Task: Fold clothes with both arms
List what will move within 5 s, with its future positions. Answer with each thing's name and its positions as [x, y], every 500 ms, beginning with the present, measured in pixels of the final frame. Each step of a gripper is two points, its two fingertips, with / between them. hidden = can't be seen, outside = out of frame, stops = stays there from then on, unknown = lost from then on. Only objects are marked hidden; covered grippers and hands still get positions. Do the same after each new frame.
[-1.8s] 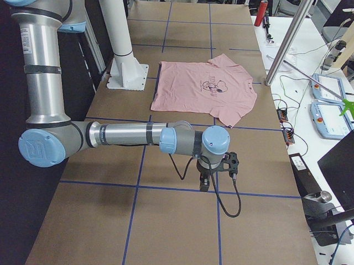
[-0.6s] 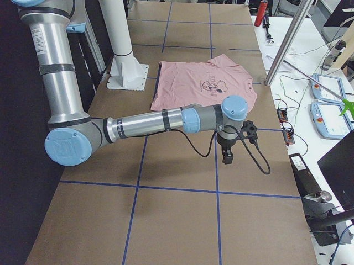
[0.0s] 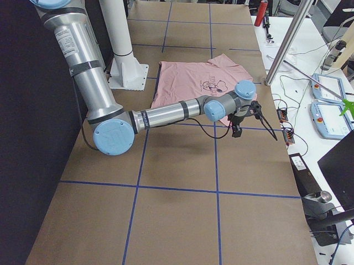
robot's left gripper: outside outside/[217, 0] outside/[220, 1] outside/[220, 1] outside/[220, 1] outside/[220, 1] outside/[220, 1] outside/[220, 1] outside/[219, 1] outside/[219, 1] [223, 7]/[221, 12]
robot's right gripper: [229, 121]/[234, 136] [231, 118]/[235, 131] [229, 120]/[232, 132] [227, 121]/[230, 133] [228, 122]/[230, 132] [229, 123]/[230, 130] [231, 123]/[231, 123] [232, 104]/[233, 104] [229, 89]/[230, 89] [231, 87]/[233, 91] [228, 77]/[230, 88]

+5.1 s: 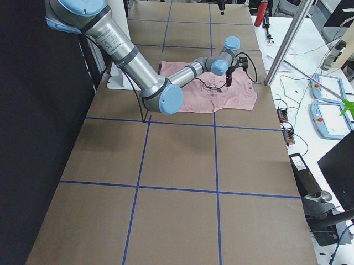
robot's left gripper: [224, 11]/[222, 16] [222, 34]/[224, 39] [223, 48]/[226, 53] [223, 52]/[225, 58] [222, 54]/[224, 59] [223, 56]/[224, 59] [225, 57]/[225, 57] [228, 55]/[228, 55] [229, 66]/[229, 66] [228, 72]/[229, 73] [221, 64]/[224, 69]
robot's right gripper: [227, 75]/[228, 86] [223, 76]/[222, 87] [226, 82]/[226, 94] [227, 82]/[227, 94] [227, 82]/[227, 94] [227, 82]/[227, 94] [227, 82]/[227, 94] [227, 84]/[227, 96] [227, 85]/[227, 97] [227, 85]/[227, 97] [222, 84]/[222, 96]

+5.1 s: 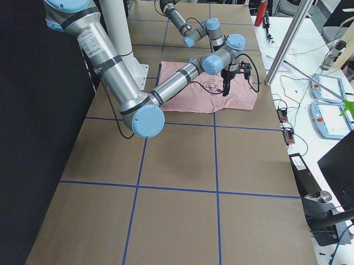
robot's left gripper: [218, 62]/[221, 66] [205, 45]/[206, 49] [199, 38]/[199, 41] [198, 38]/[199, 41] [199, 37]/[199, 41] [199, 37]/[199, 41] [199, 37]/[199, 41] [199, 38]/[199, 41] [186, 47]/[188, 51] [165, 57]/[168, 63] [162, 59]/[165, 65]
robot's right gripper: [219, 84]/[219, 96] [191, 85]/[189, 97] [170, 94]/[166, 105] [161, 101]/[157, 111] [157, 102]/[154, 112] [156, 102]/[153, 111] [155, 105]/[153, 110] [154, 105]/[154, 106] [155, 100]/[155, 101] [156, 99]/[156, 99] [156, 97]/[156, 98]

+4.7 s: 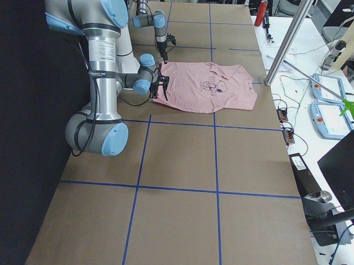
pink T-shirt: [205, 87] [205, 86] [205, 86] [204, 86] [202, 84] [200, 83] [198, 83] [196, 84] [201, 83] [207, 82] [210, 81]
robot's left gripper: [163, 58]/[166, 64] [161, 59]/[164, 65] [162, 61]/[164, 66] [163, 64]/[163, 64] [162, 61]/[162, 61] [157, 53]/[158, 53] [150, 48]/[150, 48] [160, 47]/[160, 47] [181, 45]/[181, 45] [206, 46]/[206, 46] [217, 52]/[217, 52]
robot's right gripper: [156, 98]/[156, 98] [156, 97]/[156, 97] [157, 97]/[157, 97] [157, 97]/[157, 97] [156, 96]/[156, 96] [149, 90]/[149, 90] [139, 85]/[139, 85] [154, 82]/[154, 82] [186, 85]/[186, 86] [213, 87]/[213, 87] [227, 99]/[227, 99]

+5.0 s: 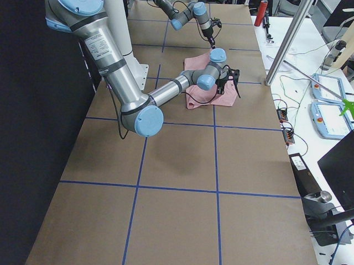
pink T-shirt: [210, 81] [211, 82] [211, 83] [211, 83] [212, 83] [212, 83] [212, 83] [212, 83] [212, 83] [210, 84] [199, 89]
robot's left gripper: [217, 51]/[217, 51] [220, 55]/[220, 55] [223, 56]/[223, 56] [223, 56]/[223, 56] [221, 55]/[223, 58] [220, 52]/[224, 58] stops
robot's right gripper: [227, 98]/[227, 99] [231, 101]/[231, 101] [233, 99]/[233, 99] [232, 96]/[232, 96] [230, 93]/[229, 98] [220, 86]/[218, 98] [200, 94]/[197, 106] [196, 100]/[194, 111] [196, 100]/[194, 109] [195, 102]/[194, 102] [182, 101]/[181, 101]

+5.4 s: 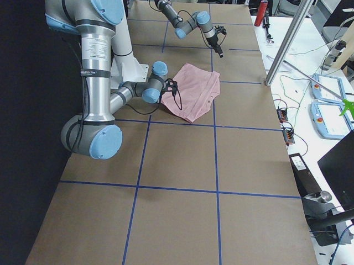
pink T-shirt: [191, 92] [179, 94] [178, 94] [178, 94] [178, 94] [178, 94] [180, 92] [183, 89] [190, 86] [197, 84] [205, 83]
robot's left gripper: [217, 53]/[222, 58] [213, 57]/[217, 61] [199, 60]/[203, 65] [188, 61]/[191, 67] [184, 64]/[188, 71] [185, 67]/[187, 71] [187, 68]/[187, 69] [194, 64]/[195, 65] [209, 63]/[209, 64] [224, 62]/[225, 63] [234, 67]/[234, 67]
robot's right gripper: [161, 101]/[161, 101] [143, 96]/[143, 98] [152, 80]/[151, 90] [164, 72]/[163, 85] [167, 71]/[166, 84] [167, 70]/[167, 83] [167, 71]/[167, 83] [168, 70]/[167, 83] [170, 69]/[169, 82] stops

